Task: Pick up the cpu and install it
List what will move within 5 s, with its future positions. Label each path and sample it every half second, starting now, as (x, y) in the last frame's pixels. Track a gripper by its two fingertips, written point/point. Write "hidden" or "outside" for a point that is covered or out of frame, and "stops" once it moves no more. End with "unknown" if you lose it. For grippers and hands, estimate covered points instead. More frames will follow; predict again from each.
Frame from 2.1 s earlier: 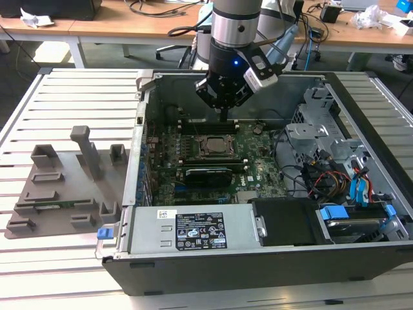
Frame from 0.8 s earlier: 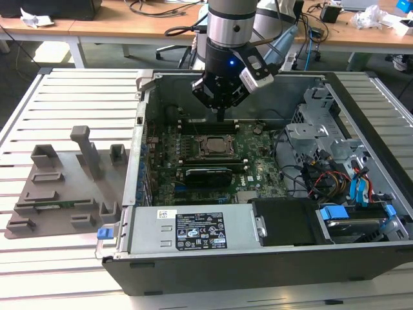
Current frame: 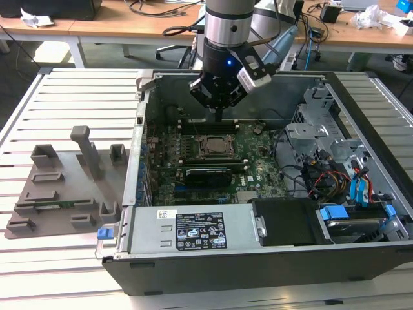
gripper: (217, 121)/(217, 121) (215, 121)/(215, 121) (213, 121)/(213, 121) (209, 121)/(209, 121) (202, 121)/(202, 121) (192, 117)/(192, 117) (185, 116)/(185, 116) (185, 118)/(185, 118) (186, 120)/(186, 120) stops

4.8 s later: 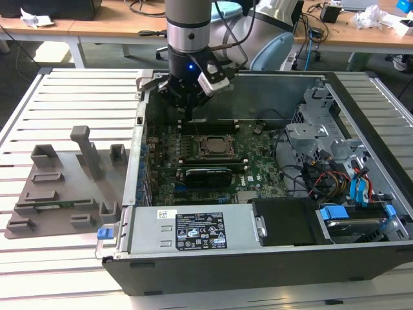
thin metal CPU socket lever: (195, 126) (196, 126) (198, 125) (203, 127) (213, 130) stops
gripper: (188, 120)/(188, 120) (189, 120)/(188, 120) (191, 120)/(190, 120) (197, 120)/(197, 120) (204, 120)/(204, 120) (211, 120)/(210, 120) (215, 120)/(215, 120) (219, 119)/(219, 120) (222, 119)/(222, 119) (226, 119)/(226, 119) (228, 119)/(228, 119)

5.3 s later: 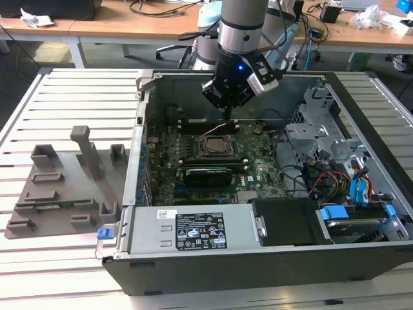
gripper: (226, 119)/(226, 119) (217, 119)/(217, 119) (211, 119)/(211, 119) (211, 119)/(211, 119) (208, 121)/(208, 121) (208, 123)/(208, 123) (208, 125)/(207, 125) (207, 127)/(207, 127) (207, 129)/(207, 129) (215, 132)/(214, 132) (217, 132)/(216, 132)

